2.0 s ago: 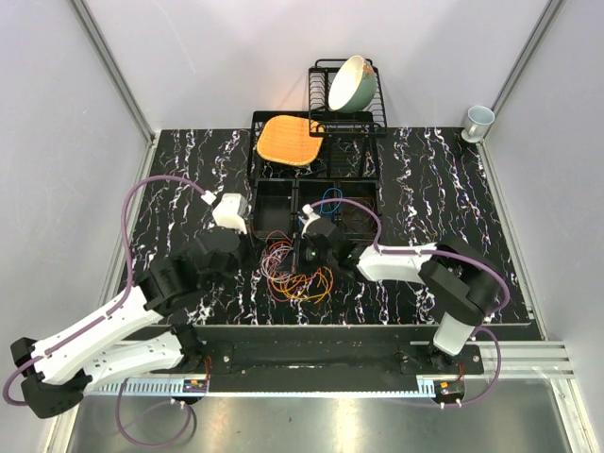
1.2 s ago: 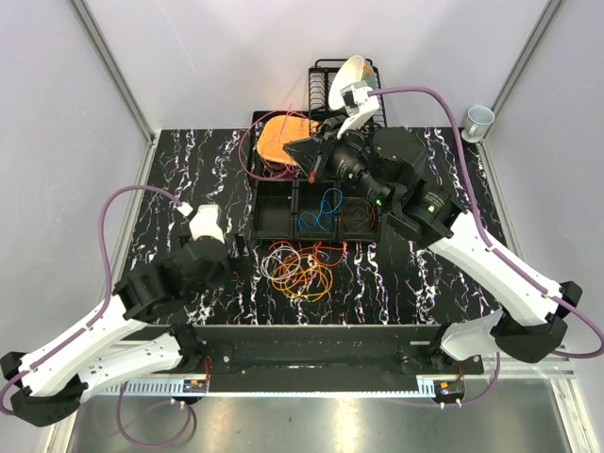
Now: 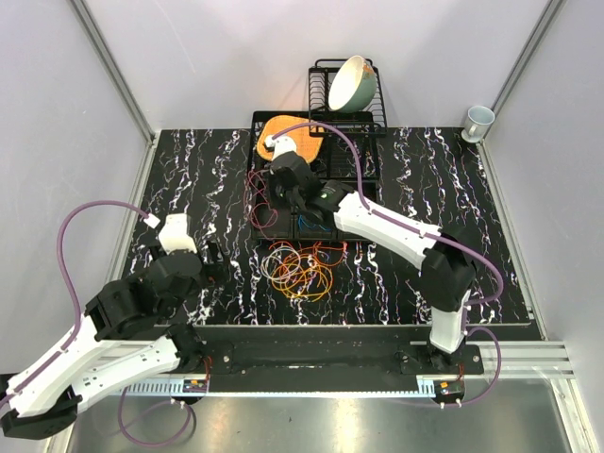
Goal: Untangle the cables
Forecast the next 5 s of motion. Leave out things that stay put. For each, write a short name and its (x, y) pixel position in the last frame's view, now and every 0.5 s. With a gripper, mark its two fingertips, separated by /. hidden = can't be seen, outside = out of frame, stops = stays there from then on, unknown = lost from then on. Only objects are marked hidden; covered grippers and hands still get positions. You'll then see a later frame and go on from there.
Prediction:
pink cable: (261, 200) (268, 187) (267, 194) (269, 204) stops
orange cable: (307, 260) (307, 260) (307, 260) (307, 260) (307, 260) (307, 260) (307, 260) (307, 260) (309, 235) (310, 253) (309, 253)
left gripper: (214, 244)/(223, 277) (211, 241)/(220, 274) (210, 241)/(219, 274) (220, 239)/(227, 272) (246, 245)/(248, 273) (285, 257)/(280, 276) (291, 260)/(285, 276) (293, 264)/(288, 270) (265, 210)/(263, 214) (259, 234)/(257, 238) (255, 233)/(253, 236)
right gripper: (272, 193)/(276, 195) (275, 189)/(278, 192) (274, 189)/(277, 192) (296, 165)/(296, 190) (335, 161)/(329, 190) (387, 173)/(372, 193) (385, 183)/(369, 202) (383, 184)/(367, 202) (380, 180)/(365, 193) (349, 196)/(331, 216) (351, 217)/(338, 237)

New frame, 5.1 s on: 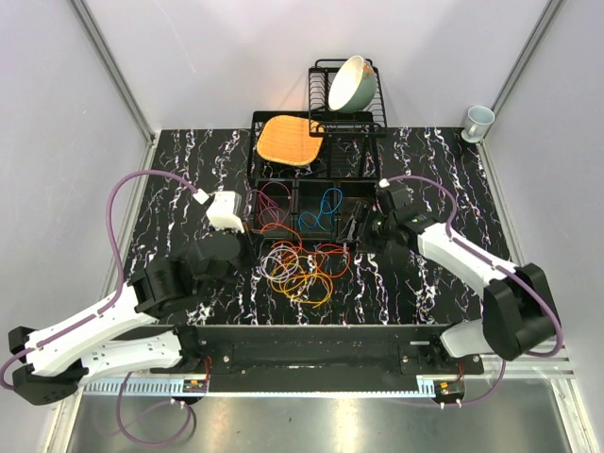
orange cable: (309, 253) (309, 253) (301, 248) (309, 193) (308, 209) (311, 199) (314, 189) (316, 189) (315, 198) (312, 205) (311, 205)
left gripper: (255, 232)/(253, 236) (255, 232)/(253, 236) (255, 233)/(253, 237) (267, 236)/(265, 240) (267, 234)/(265, 238) (281, 217)/(279, 221) (295, 200)/(293, 204) (301, 187)/(300, 200) (299, 178)/(301, 207) (277, 187)/(282, 221) (265, 207)/(271, 237)
right gripper: (351, 219)/(340, 240) (347, 234)/(343, 250) (340, 240)/(342, 244) (339, 144)/(341, 148) (323, 151)/(325, 154) (322, 147)/(324, 151) (320, 143)/(323, 147) (322, 151)/(325, 154) (325, 168)/(329, 171) (324, 178)/(328, 181) (321, 178)/(327, 182)

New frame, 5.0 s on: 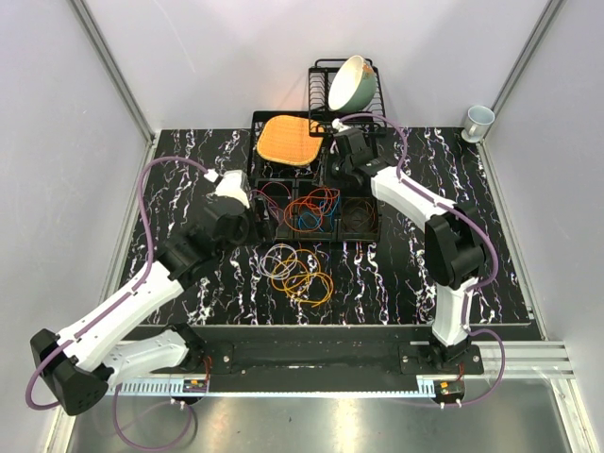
white cable: (278, 261) (278, 261) (278, 261) hidden hidden hidden hidden hidden (284, 212) (284, 269) (292, 253)
yellow cable: (303, 279) (303, 279) (303, 279) (303, 279) (303, 279) (303, 279) (303, 279) (308, 275) (320, 267) stops
left gripper: (265, 207)/(271, 237) (267, 209)/(272, 239) (274, 228)/(276, 259) (284, 243)/(281, 270) (294, 254)/(286, 276) (302, 259)/(292, 277) (297, 266)/(291, 275) (291, 259)/(288, 263) (286, 236)/(284, 241) (286, 260)/(283, 264) (294, 243)/(291, 247)
right gripper: (321, 178)/(327, 182) (319, 173)/(331, 182) (342, 187)/(341, 208) (352, 205)/(343, 228) (353, 221)/(341, 242) (353, 223)/(341, 244) (354, 224)/(341, 244) (354, 224)/(342, 244) (354, 224)/(342, 244) (349, 224)/(335, 243) (331, 226)/(317, 243)

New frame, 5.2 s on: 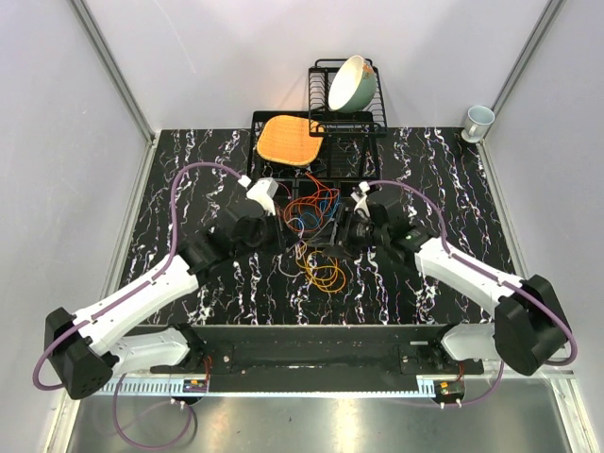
white cable: (295, 247) (296, 249) (296, 249) (301, 255) (319, 233) (346, 181) (355, 179) (363, 178) (358, 191) (358, 207) (357, 214)
left gripper: (296, 237)/(294, 241) (301, 236)/(300, 240) (303, 234)/(302, 238) (302, 230)/(301, 244) (278, 227)/(281, 257) (244, 233)/(249, 263) (237, 236)/(243, 266) (230, 239)/(237, 268) stops
right gripper: (324, 227)/(310, 243) (310, 231)/(305, 242) (307, 231)/(306, 238) (307, 232)/(309, 237) (319, 209)/(321, 212) (342, 160)/(344, 164) (353, 152)/(355, 155) (364, 143)/(366, 147) (358, 164)/(360, 168) (358, 188)/(361, 192) (355, 190)/(363, 199)

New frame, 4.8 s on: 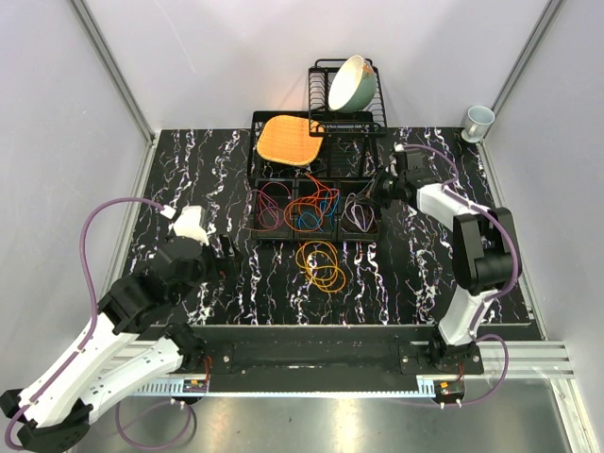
yellow cable: (321, 266) (321, 266) (321, 266) (321, 266) (321, 266) (323, 268) (329, 263) (328, 255) (310, 271) (304, 274) (304, 266)
left gripper: (229, 239)/(237, 268) (231, 237)/(237, 267) (269, 236)/(271, 267) (324, 261)/(316, 284) (332, 265)/(322, 284) (333, 270)/(325, 279) (324, 260)/(321, 264) (317, 241)/(314, 246) (305, 246)/(302, 251) (303, 244)/(301, 248) (304, 236)/(302, 241)
right gripper: (360, 195)/(362, 199) (350, 185)/(363, 198) (364, 185)/(380, 195) (368, 217)/(384, 226) (365, 222)/(382, 232) (363, 225)/(381, 235) (363, 224)/(381, 234) (360, 223)/(377, 234) (349, 221)/(363, 235) (337, 226)/(347, 238) (330, 233)/(335, 241)

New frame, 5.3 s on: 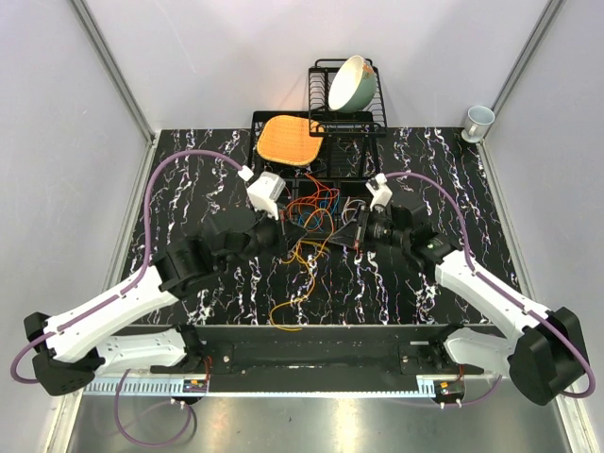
yellow cable: (304, 261) (302, 291) (303, 288) (303, 288) (303, 288) (300, 291) (297, 286) (282, 244) (267, 208) (269, 208) (272, 210)
left gripper: (305, 232)/(303, 237) (294, 230)/(293, 260) (292, 254)/(288, 282) (306, 280)/(299, 304) (323, 291)/(312, 311) (319, 296)/(311, 307) (313, 282)/(309, 287) (293, 233)/(289, 236) (269, 194)/(265, 197) stops
right gripper: (327, 238)/(328, 243) (334, 223)/(336, 227) (335, 219)/(338, 224) (336, 226)/(339, 231) (336, 229)/(339, 234) (336, 229)/(339, 234) (339, 229)/(341, 234) (351, 231)/(354, 235) (361, 233)/(364, 237) stops

